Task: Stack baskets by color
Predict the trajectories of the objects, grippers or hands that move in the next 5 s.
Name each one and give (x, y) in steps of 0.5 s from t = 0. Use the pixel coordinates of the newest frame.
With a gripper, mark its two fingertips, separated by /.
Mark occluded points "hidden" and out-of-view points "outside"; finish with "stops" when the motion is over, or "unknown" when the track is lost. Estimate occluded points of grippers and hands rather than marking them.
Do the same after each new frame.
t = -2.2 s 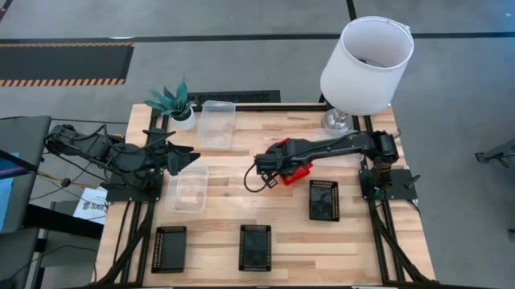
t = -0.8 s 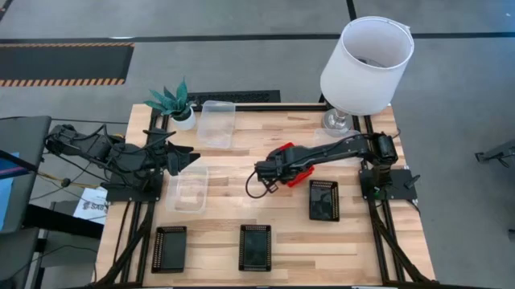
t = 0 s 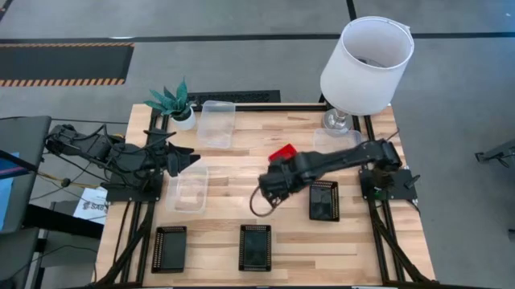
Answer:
black plastic basket: (255, 248) (255, 248) (255, 248) (255, 248) (255, 248) (257, 254) (277, 239) (301, 218) (326, 197) (325, 201) (325, 205)
robot's right gripper: (283, 190)/(292, 181) (267, 238)/(279, 234) (267, 242)/(278, 238) (264, 243)/(275, 239) (265, 247)/(275, 242) (270, 245)/(271, 244) (289, 222)/(290, 221) (325, 194)/(326, 194) (340, 192)/(340, 192) (336, 198)/(337, 198) (331, 196)/(340, 196)

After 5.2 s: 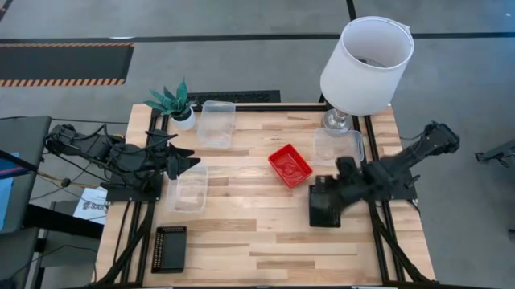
red plastic basket: (290, 165) (290, 165) (290, 165) (289, 166) (276, 179) (271, 185) stops
black plastic basket: (169, 250) (169, 250) (169, 250) (169, 250) (169, 250) (169, 250) (169, 250) (170, 250) (170, 250) (197, 240) (235, 231)
robot's left gripper: (195, 152)/(200, 159) (194, 152)/(200, 159) (193, 152)/(200, 160) (193, 153)/(200, 161) (193, 156)/(200, 163) (190, 186)/(193, 195) (167, 231)/(179, 240) (174, 242)/(188, 250) (185, 251)/(194, 253) (211, 245)/(212, 245) (248, 226)/(248, 226)
robot's right gripper: (322, 182)/(331, 182) (286, 178)/(294, 173) (279, 177)/(288, 170) (275, 186)/(283, 181) (258, 203)/(263, 201) (255, 236)/(260, 233) (282, 253)/(287, 249) (284, 257)/(289, 253) (291, 265)/(296, 260) (315, 272)/(319, 266) (338, 279)/(342, 273)

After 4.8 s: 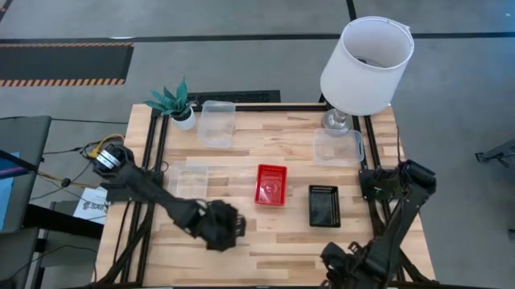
black plastic basket: (222, 228) (253, 236) (265, 238) (278, 241) (283, 243) (283, 243) (281, 242) (278, 241) (276, 240) (278, 242) (288, 235)
robot's left gripper: (236, 229)/(236, 229) (267, 236)/(267, 236) (283, 241)/(283, 241) (291, 245)/(293, 246) (292, 252)/(305, 258) (242, 220)/(253, 235) (191, 184)/(198, 199) (178, 167)/(182, 182) (167, 149)/(173, 156) (171, 163)/(178, 169) (175, 167)/(183, 172)
robot's right gripper: (330, 277)/(334, 271) (344, 282)/(348, 276) (349, 285)/(353, 279) (350, 286)/(355, 280) (347, 284)/(352, 279) (315, 262)/(322, 259) (295, 251)/(308, 248) (290, 239)/(300, 238) (290, 240)/(293, 239) (289, 239)/(290, 239) (318, 210)/(318, 210)

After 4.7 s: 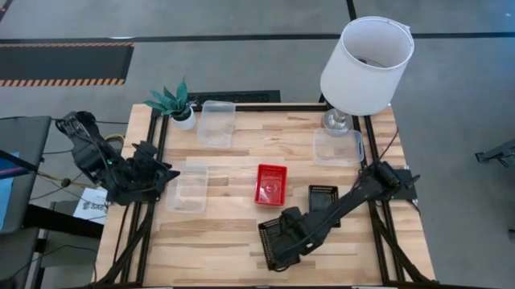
black plastic basket: (278, 243) (295, 230) (311, 216) (324, 206) stops
clear plastic container: (188, 189) (188, 189) (188, 189) (188, 189) (188, 189) (188, 189) (188, 189) (188, 189) (188, 189) (199, 197) (215, 204)
robot's left gripper: (172, 166)/(180, 172) (175, 166)/(183, 170) (176, 165)/(184, 169) (176, 165)/(184, 168) (176, 165)/(184, 169) (181, 173)/(189, 176) (188, 182)/(199, 189) (192, 190)/(203, 197) (191, 192)/(202, 197) (205, 206)/(215, 211) (223, 214)/(233, 219)
robot's right gripper: (293, 236)/(293, 236) (332, 200)/(332, 200) (340, 200)/(341, 200) (336, 203)/(336, 203) (335, 204)/(341, 204) (333, 194)/(342, 194) (326, 186)/(335, 185) (321, 192)/(329, 190) (320, 193)/(327, 191) (321, 198)/(328, 195) (317, 197)/(324, 195)

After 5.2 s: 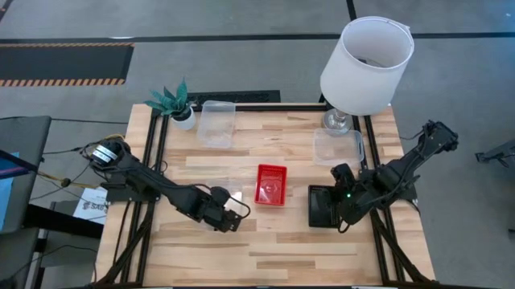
clear plastic container: (216, 124) (216, 124) (216, 124) (216, 124) (216, 124) (218, 132) (226, 144) (229, 147) stops
robot's left gripper: (224, 212)/(234, 218) (200, 165)/(212, 171) (195, 137)/(206, 144) (212, 138)/(215, 149) (212, 139)/(214, 149) (217, 154)/(217, 154) (230, 168)/(230, 168) (236, 158)/(237, 167) (214, 146)/(218, 157) (192, 147)/(196, 158) (186, 149)/(190, 159)
robot's right gripper: (315, 196)/(322, 194) (304, 190)/(310, 187) (298, 198)/(304, 195) (297, 205)/(303, 202) (297, 208)/(303, 205) (296, 209)/(302, 207) (296, 209)/(302, 206) (281, 200)/(291, 195) (259, 175)/(265, 163) (244, 171)/(244, 158) (245, 172)/(243, 160)

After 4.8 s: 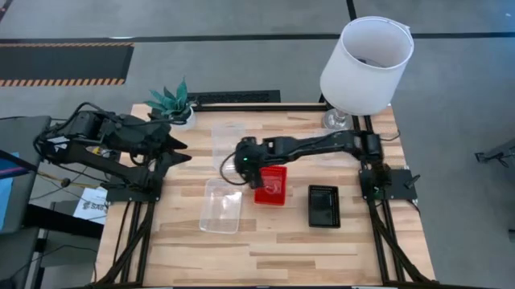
clear plastic container: (229, 148) (230, 148) (239, 146) (248, 148) (241, 159) (233, 171) (229, 180) (226, 187) (223, 195) (219, 202) (217, 206)
robot's left gripper: (187, 148)/(191, 158) (187, 152)/(191, 162) (187, 151)/(191, 161) (187, 150)/(191, 160) (180, 147)/(185, 157) (172, 138)/(177, 147) stops
robot's right gripper: (244, 174)/(241, 161) (247, 171)/(245, 160) (244, 171)/(242, 163) (247, 165)/(246, 165) (230, 168)/(230, 168) (231, 210)/(231, 210) (231, 221)/(231, 221) (235, 227)/(234, 227) (236, 230)/(235, 230) (238, 230)/(238, 230) (243, 227)/(242, 227)

